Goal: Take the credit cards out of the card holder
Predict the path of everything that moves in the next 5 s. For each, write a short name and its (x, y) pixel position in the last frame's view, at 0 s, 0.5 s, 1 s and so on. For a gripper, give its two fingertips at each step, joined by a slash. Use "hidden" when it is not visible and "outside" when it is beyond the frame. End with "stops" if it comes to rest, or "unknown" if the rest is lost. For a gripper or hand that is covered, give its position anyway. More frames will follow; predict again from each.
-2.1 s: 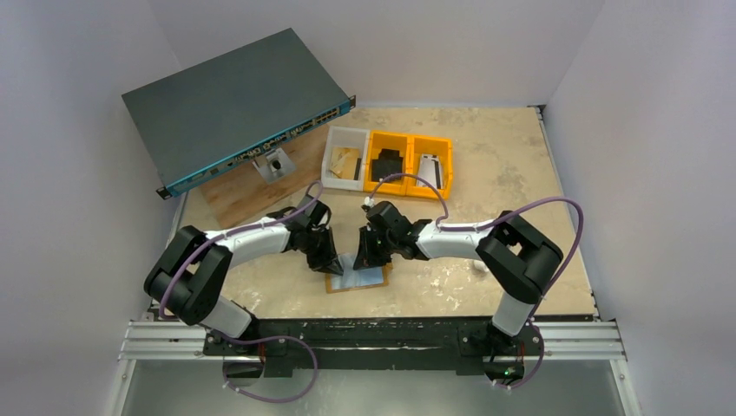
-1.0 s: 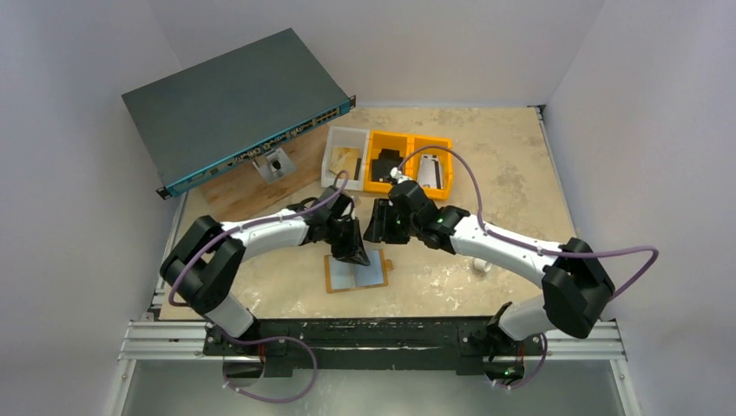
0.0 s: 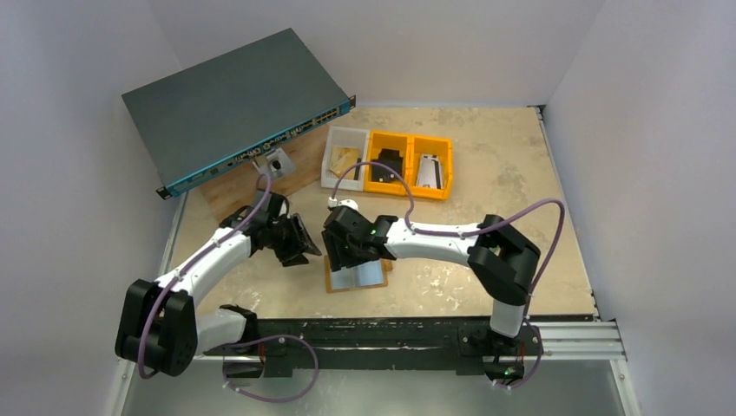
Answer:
robot's left gripper: (309, 260)/(320, 253) (303, 268)/(315, 260) (306, 269)/(317, 262) (318, 272)/(322, 269) (328, 276)/(332, 275) (332, 274)/(333, 274) (334, 276)/(335, 275) (337, 277)/(338, 277) (343, 274)/(344, 273) stops
robot's right gripper: (333, 265)/(352, 259) (333, 271)/(351, 263) (337, 272)/(347, 268) (345, 268)/(348, 267) (345, 268)/(347, 268) (334, 269)/(348, 266) (332, 268)/(348, 266) (334, 267)/(351, 265) (335, 261)/(359, 258) (358, 254)/(382, 252) (377, 262)/(394, 261)

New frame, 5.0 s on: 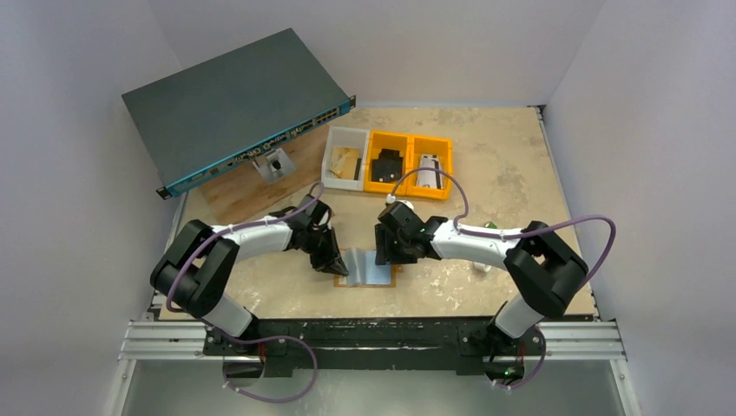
tan leather card holder: (366, 268) (353, 270) (351, 269) (354, 270) (358, 267) (361, 265) (363, 264) (364, 264) (365, 263) (363, 267) (358, 286)
gold credit card: hidden (339, 271) (336, 272) (340, 274) (346, 273) (349, 271) (351, 271) (352, 271) (353, 271) (353, 275) (347, 294)
robot's left gripper: (347, 273)/(348, 272) (356, 269)/(356, 268) (363, 265)/(363, 265) (367, 260)/(368, 260) (370, 254)/(371, 254) (372, 252)/(372, 252) (372, 252)/(372, 251) (373, 250)/(373, 250) (373, 250)/(373, 250) (373, 245)/(374, 245) (361, 262)/(362, 262)
robot's right gripper: (377, 262)/(394, 261) (365, 259)/(379, 258) (366, 256)/(383, 256) (372, 244)/(388, 245) (372, 245)/(389, 246) (373, 246)/(390, 246) (374, 244)/(389, 244) (377, 253)/(390, 252) (377, 261)/(381, 260) (382, 262)/(383, 262) (377, 284)/(378, 284)

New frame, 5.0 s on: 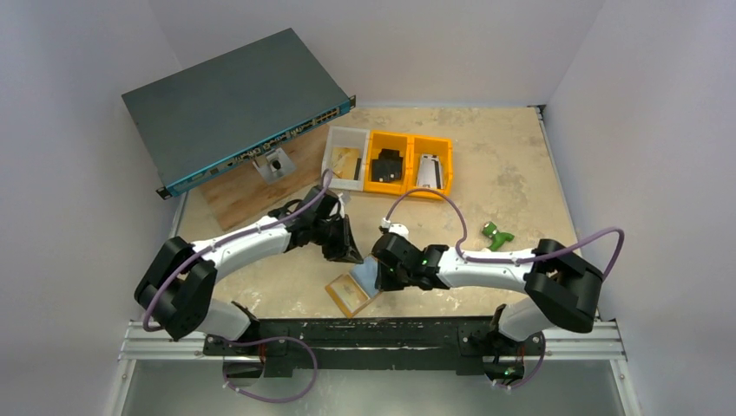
tan leather card holder: (358, 286) (362, 287) (367, 283) (373, 278) (379, 273) stops
gold credit card: (347, 294) (350, 295) (355, 289) (359, 282) (364, 275) (361, 275) (360, 275) (361, 275) (362, 275) (363, 276) (370, 273)
robot's left gripper: (362, 261)/(363, 261) (328, 295)/(329, 295) (333, 293)/(334, 293) (341, 272)/(342, 272) (344, 261)/(345, 260) (347, 271)/(348, 271) stops
robot's right gripper: (377, 284)/(378, 284) (363, 269)/(379, 267) (349, 282)/(363, 277) (354, 285)/(372, 279) (360, 272)/(375, 271) (359, 271)/(370, 271) (362, 270)/(369, 271) (367, 274)/(369, 275) (368, 274)/(371, 276) (371, 274)/(372, 275) (378, 271)/(379, 271)

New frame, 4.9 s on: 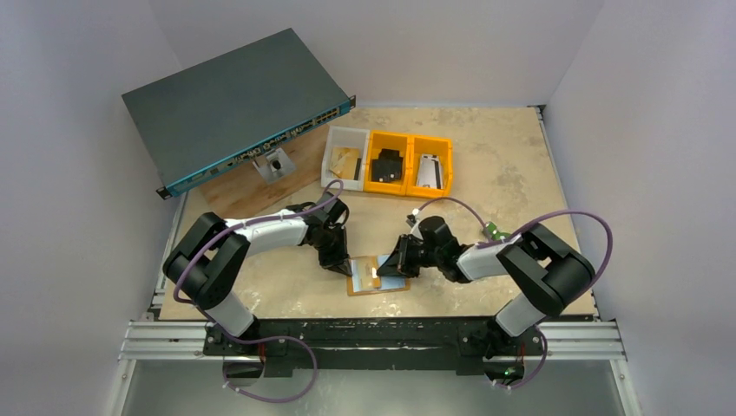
gold credit card: (369, 274) (371, 272) (373, 271) (380, 269) (390, 265) (400, 252) (411, 193) (390, 172) (360, 165) (348, 164) (347, 165)
robot's left gripper: (350, 273)/(351, 273) (350, 273)/(351, 273) (350, 273)/(351, 273) (349, 273)/(350, 272) (349, 273)/(350, 272) (347, 271)/(347, 271) (351, 252)/(352, 252) (343, 248)/(344, 247) (332, 250)/(332, 250) (330, 253)/(330, 253) (330, 256)/(330, 255)
robot's right gripper: (377, 271)/(378, 272) (371, 269)/(376, 272) (374, 270)/(375, 271) (385, 268)/(385, 268) (392, 267)/(392, 267) (403, 250)/(403, 250) (418, 189)/(418, 189) (394, 170)/(394, 170) (356, 159)/(357, 159) (346, 151)/(358, 157) (354, 159)/(375, 170)

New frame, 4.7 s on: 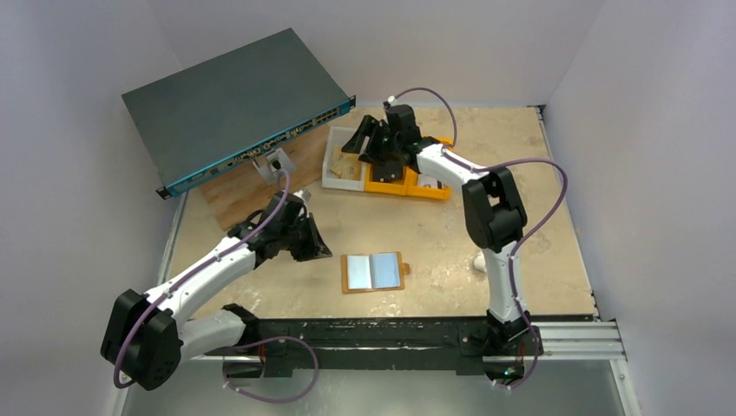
robot's left gripper: (330, 253)/(330, 253) (327, 267)/(327, 266) (325, 280)/(326, 280) (329, 282)/(330, 282) (337, 282)/(337, 282) (336, 275)/(337, 275) (336, 274)/(337, 273) (338, 281)/(338, 281) (342, 281)/(343, 281) (340, 278)/(340, 278) (341, 266)/(341, 266)
robot's right gripper: (345, 150)/(360, 158) (370, 178)/(393, 188) (390, 237)/(417, 241) (399, 260)/(418, 261) (407, 267)/(410, 267) (403, 265)/(406, 265) (404, 265)/(407, 265) (392, 252)/(395, 252) (365, 258)/(367, 258) (356, 260)/(363, 260) (344, 256)/(361, 257)

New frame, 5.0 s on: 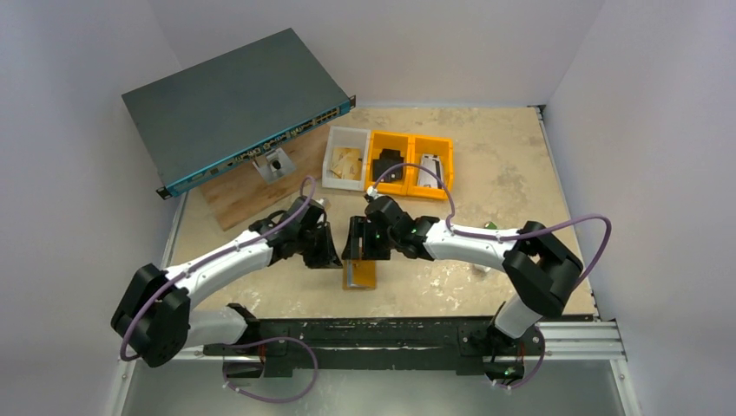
robot's left gripper: (340, 265)/(341, 265) (333, 257)/(333, 257) (333, 249)/(334, 249) (332, 214)/(332, 214) (332, 186)/(332, 185) stops
robot's right gripper: (343, 256)/(361, 257) (332, 260)/(352, 262) (328, 256)/(353, 260) (330, 221)/(358, 226) (376, 181)/(404, 186) (380, 184)/(413, 187) (380, 185)/(412, 187) stops

